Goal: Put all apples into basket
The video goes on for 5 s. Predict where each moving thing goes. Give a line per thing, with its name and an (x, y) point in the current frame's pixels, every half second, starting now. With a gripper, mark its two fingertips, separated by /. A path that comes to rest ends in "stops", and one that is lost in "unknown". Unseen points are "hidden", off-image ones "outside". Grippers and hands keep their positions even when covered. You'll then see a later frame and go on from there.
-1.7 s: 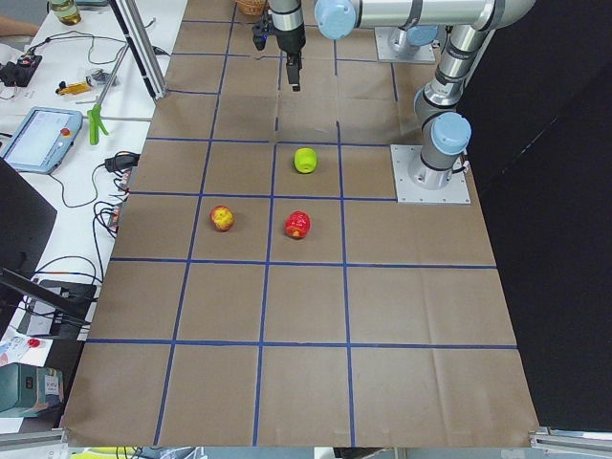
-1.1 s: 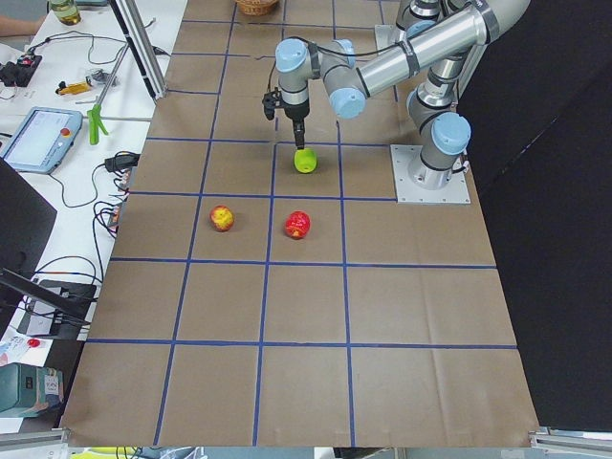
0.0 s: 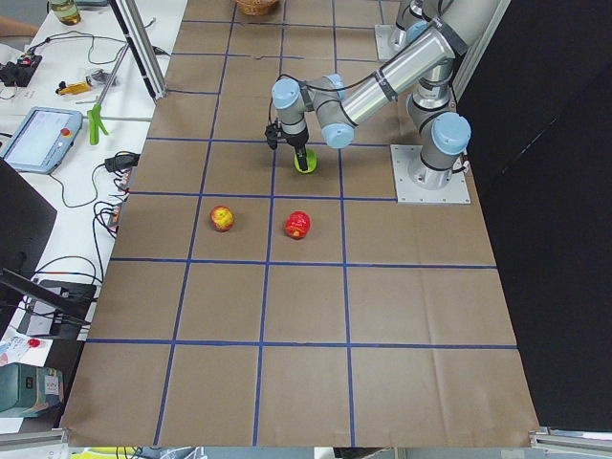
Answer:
green apple: (305, 160) (304, 161) (295, 137) (285, 111) (275, 86) (276, 87) (276, 88) hidden (276, 88) (275, 84) (273, 77)
robot's left gripper: (305, 170)/(302, 150) (304, 168)/(302, 153) (281, 145)/(280, 131) (265, 95)/(268, 83) (273, 92)/(277, 81) (273, 93)/(278, 80) (260, 89)/(265, 72) (278, 150)/(281, 129) (291, 214)/(298, 191) (292, 226)/(300, 204) (292, 235)/(300, 213)
robot's right gripper: outside outside outside outside outside outside outside (282, 20)/(283, 6) (273, 59)/(280, 47) (270, 85)/(279, 73) (273, 96)/(281, 85)

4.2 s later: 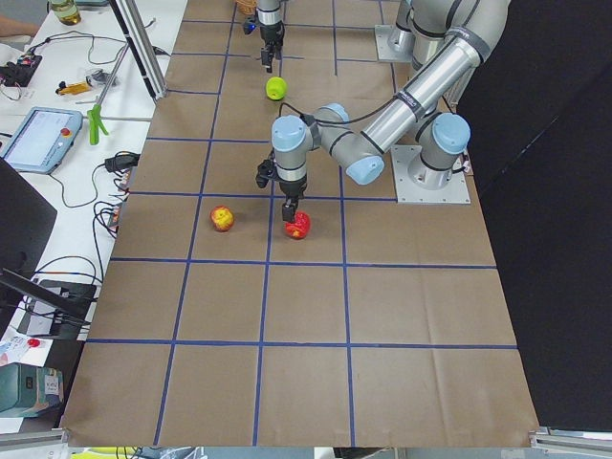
green apple: (276, 88) (274, 81) (272, 74) (270, 68) hidden hidden hidden hidden hidden hidden hidden
red apple: (297, 225) (298, 225) (299, 226) (298, 217) (293, 166) (287, 116) (281, 97) (275, 95) stops
robot's left gripper: (292, 221)/(300, 199) (292, 231)/(300, 209) (292, 235)/(301, 214) (295, 233)/(302, 217) (286, 193)/(293, 178) (284, 119)/(288, 104) (276, 96)/(280, 83) (271, 97)/(274, 85) (268, 98)/(273, 82) (256, 88)/(259, 70) (234, 152)/(240, 130)
robot's right gripper: (271, 72)/(279, 60) (272, 92)/(280, 80) (274, 95)/(280, 86) (267, 64)/(271, 55) (270, 19)/(271, 12) outside outside outside outside outside (271, 6)/outside

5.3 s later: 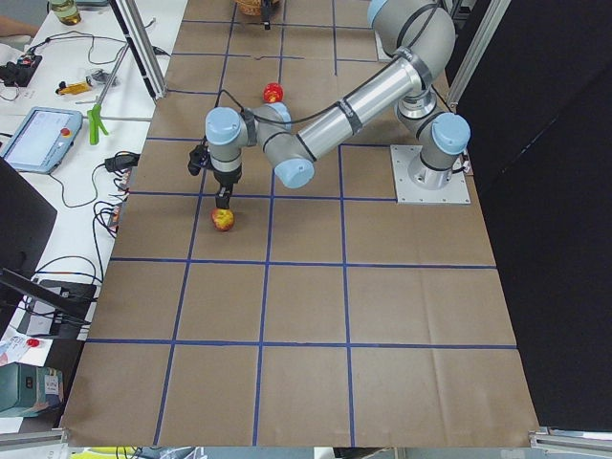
red apple: (274, 94) (274, 94) (272, 85) (267, 59) (263, 32) (259, 11) hidden hidden hidden hidden hidden
yellow-red apple: (222, 218) (222, 218) (222, 216) (221, 210) (221, 204) (226, 184) (246, 116) (262, 96) (276, 87) stops
robot's left gripper: (226, 208)/(234, 184) (215, 233)/(224, 210) (216, 227)/(224, 203) (216, 226)/(224, 203) (218, 226)/(224, 207) (218, 194)/(224, 177) (246, 122)/(244, 108) (267, 92)/(265, 81) (277, 94)/(276, 83) (271, 90)/(270, 74) (249, 75)/(250, 57)
robot's right gripper: (268, 30)/(271, 18) (265, 68)/(272, 55) (271, 94)/(277, 80) (275, 98)/(279, 87) (264, 61)/(267, 52) (263, 6)/outside outside outside outside outside (265, 26)/(266, 13)

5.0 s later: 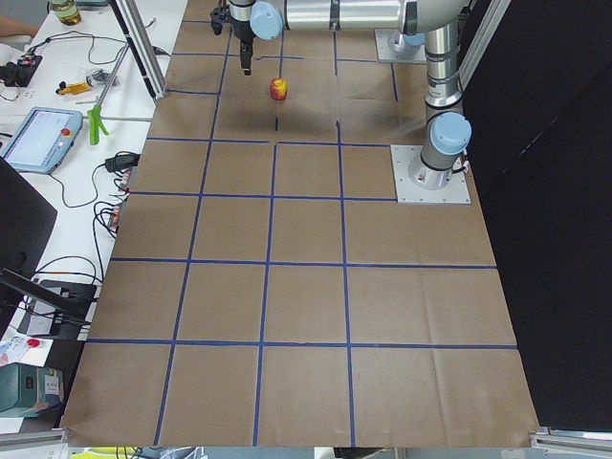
yellow-red apple: (278, 89) (278, 89) (278, 89) (275, 71) (267, 35) (261, 7) hidden hidden hidden hidden hidden
robot's left gripper: (248, 74)/(250, 55) (269, 65)/(272, 45) (294, 74)/(296, 54) (293, 79)/(295, 60) (292, 76)/(293, 57) (297, 78)/(298, 58) stops
robot's right gripper: (265, 29)/(267, 17) (267, 69)/(273, 56) (272, 89)/(278, 75) (277, 97)/(281, 86) (265, 60)/(268, 50) (261, 9)/(259, 0) outside outside outside outside outside

